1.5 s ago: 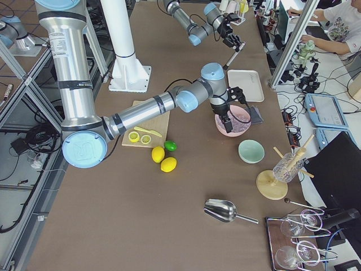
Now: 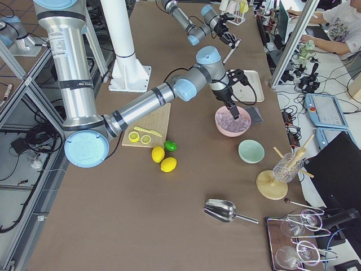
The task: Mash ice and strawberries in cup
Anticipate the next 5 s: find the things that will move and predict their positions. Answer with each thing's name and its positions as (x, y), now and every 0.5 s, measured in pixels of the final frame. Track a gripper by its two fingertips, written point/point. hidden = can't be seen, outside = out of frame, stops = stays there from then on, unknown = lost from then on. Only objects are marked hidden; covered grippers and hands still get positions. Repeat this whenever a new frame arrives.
metal muddler with black tip: (230, 53) (229, 55) (228, 57) (226, 60) (225, 63) (225, 65) (226, 63) (228, 60) (228, 60) (227, 62) (226, 64)
robot's left gripper: (237, 49)/(234, 49) (236, 50)/(233, 50) (234, 53)/(231, 53) (233, 56)/(231, 56) (231, 59)/(229, 60) (230, 62)/(228, 62) (233, 60)/(230, 61) (236, 55)/(234, 55) (233, 57)/(231, 57) (231, 59)/(228, 60) (230, 62)/(228, 62)

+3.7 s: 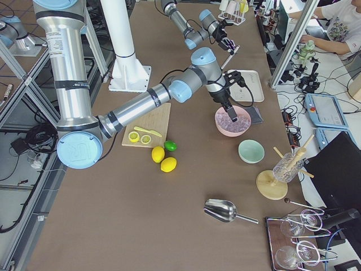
metal muddler with black tip: (229, 59) (228, 61) (226, 63) (225, 65) (230, 48) (235, 31) (233, 21) (226, 17) (219, 14) (215, 14) (211, 16)
robot's left gripper: (235, 55)/(233, 55) (232, 58)/(230, 58) (230, 60)/(228, 61) (231, 61)/(229, 62) (237, 49)/(235, 49) (244, 29)/(243, 29) (242, 16)/(241, 17) (234, 15)/(234, 16) (225, 13)/(225, 15) (220, 14)/(219, 16) (216, 15)/(215, 17)

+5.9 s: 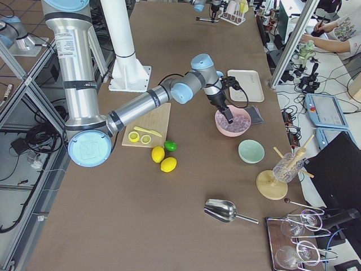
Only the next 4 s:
robot's left gripper: (212, 20)/(211, 22) (212, 21)/(212, 23) (220, 15)/(218, 22) (229, 8)/(229, 15) (233, 4)/(233, 10) (233, 2)/(233, 8) (231, 1)/(232, 7) (231, 2)/(232, 7) (228, 1)/(229, 7)
robot's right gripper: (223, 113)/(231, 123) (222, 113)/(231, 122) (222, 114)/(231, 123) (221, 116)/(229, 127) (219, 125)/(225, 139) (208, 137)/(213, 153) (207, 135)/(211, 152) (212, 134)/(216, 151) (223, 131)/(229, 147)

